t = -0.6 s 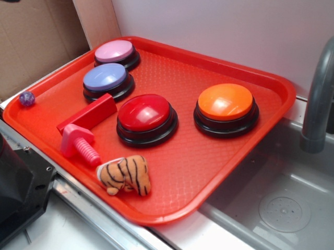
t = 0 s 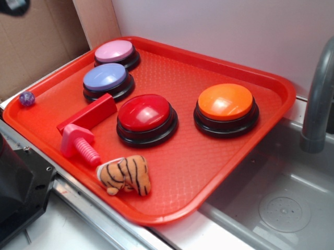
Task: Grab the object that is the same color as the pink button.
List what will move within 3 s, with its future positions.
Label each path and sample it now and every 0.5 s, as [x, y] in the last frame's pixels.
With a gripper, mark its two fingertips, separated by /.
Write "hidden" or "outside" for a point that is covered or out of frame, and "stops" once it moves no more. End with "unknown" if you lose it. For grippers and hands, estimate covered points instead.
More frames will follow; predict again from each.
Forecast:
pink toy bolt: [79, 144] [79, 144] [79, 144] [79, 144] [75, 142] [70, 139] [67, 137]
robot's right gripper: outside/[24, 18] [32, 65]/[61, 77] [56, 106]/[89, 119] [67, 133]/[101, 145] [66, 145]/[95, 148] [69, 141]/[89, 142] [73, 108]/[87, 113]

